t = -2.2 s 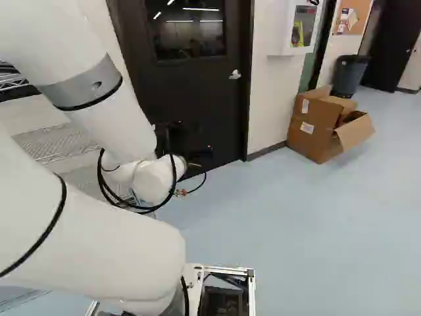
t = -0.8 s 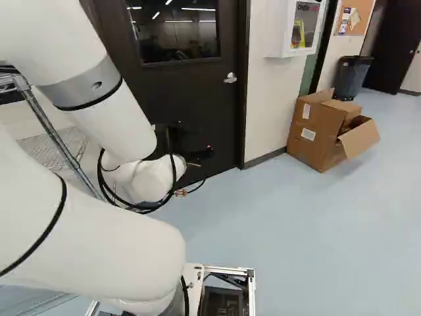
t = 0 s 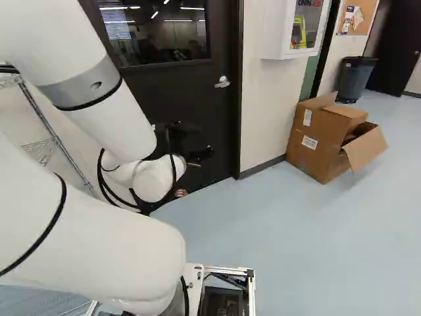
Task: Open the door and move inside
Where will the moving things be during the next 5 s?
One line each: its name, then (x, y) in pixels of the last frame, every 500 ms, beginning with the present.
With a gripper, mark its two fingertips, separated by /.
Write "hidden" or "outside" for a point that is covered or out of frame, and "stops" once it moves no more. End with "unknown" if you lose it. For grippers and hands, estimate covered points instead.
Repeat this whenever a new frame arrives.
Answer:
dark door with window and silver lever handle: (162, 93) (154, 98) (145, 103) (135, 109) (124, 116) (120, 118) stops
black robot gripper: (184, 149)/(212, 149) (184, 149)/(212, 149) (184, 149)/(212, 149) (184, 149)/(212, 149) (184, 149)/(212, 149) (184, 147)/(212, 148) (184, 142)/(212, 142) (186, 131)/(213, 132) (188, 119)/(214, 120) (189, 109)/(214, 109) (190, 101)/(215, 102)

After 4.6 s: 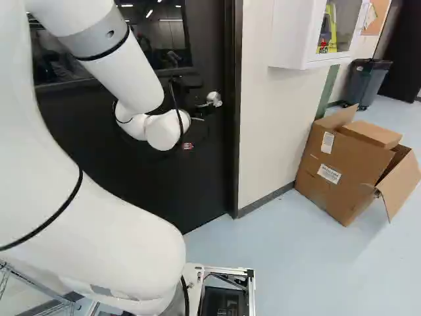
black robot gripper: (189, 107)/(214, 107) (190, 100)/(216, 100) (193, 97)/(217, 96) (196, 100)/(217, 95) (202, 99)/(214, 96) (208, 106)/(212, 104) (209, 113)/(213, 111) (209, 117)/(213, 116) (209, 117)/(213, 116) (209, 117)/(213, 116) (206, 113)/(210, 112)

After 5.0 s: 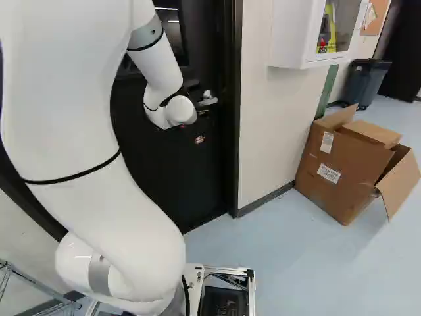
dark door with window and silver lever handle: (118, 117) (115, 115) (113, 114) (110, 113) (108, 113) stops
black robot gripper: (206, 113)/(210, 112) (203, 109)/(207, 108) (199, 106)/(202, 104) (193, 104)/(197, 103) (187, 102)/(191, 101) (184, 102)/(187, 101) (185, 103)/(189, 102) (186, 106)/(190, 105) (187, 109)/(191, 108) (188, 113)/(192, 112) (189, 116)/(193, 116)

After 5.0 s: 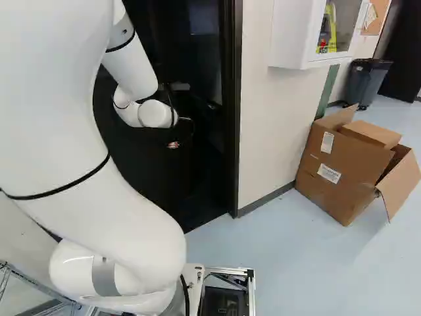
dark door with window and silver lever handle: (105, 112) (105, 112) (105, 112) (105, 112) (105, 112) (109, 112) (117, 113) (137, 114) (142, 117) (137, 118) (130, 121)
black robot gripper: (189, 116)/(193, 116) (190, 122)/(194, 122) (192, 125)/(196, 125) (194, 129)/(198, 129) stops

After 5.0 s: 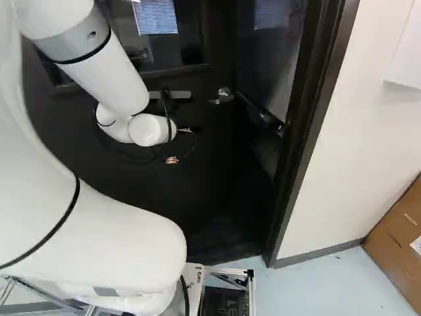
dark door with window and silver lever handle: (130, 121) (126, 120) (121, 119) (114, 118) (108, 117) (102, 117) (97, 117) (92, 117) (86, 117) (80, 117) (74, 118)
black robot gripper: (197, 129)/(201, 129) (192, 124)/(196, 124) (186, 119)/(190, 119) (180, 115)/(184, 115) (173, 113)/(177, 113) (166, 113)/(170, 113) (158, 113)/(162, 113) (150, 114)/(153, 114) (141, 114)/(145, 114) (132, 115)/(136, 115) (122, 116)/(126, 116)

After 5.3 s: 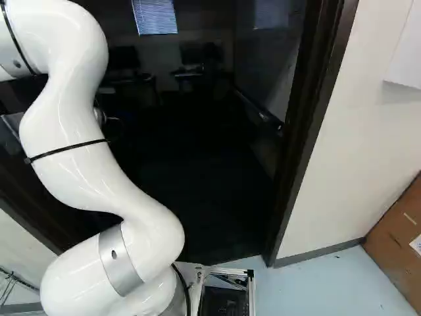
black robot gripper: (118, 117)/(122, 117) (112, 117)/(116, 117) (119, 117)/(123, 117) (128, 117)/(132, 117) (136, 116)/(140, 116) (145, 116)/(149, 116) (154, 116)/(158, 116) (162, 116)/(166, 116) (170, 117)/(173, 117) (177, 118)/(181, 118) (182, 118)/(185, 118)

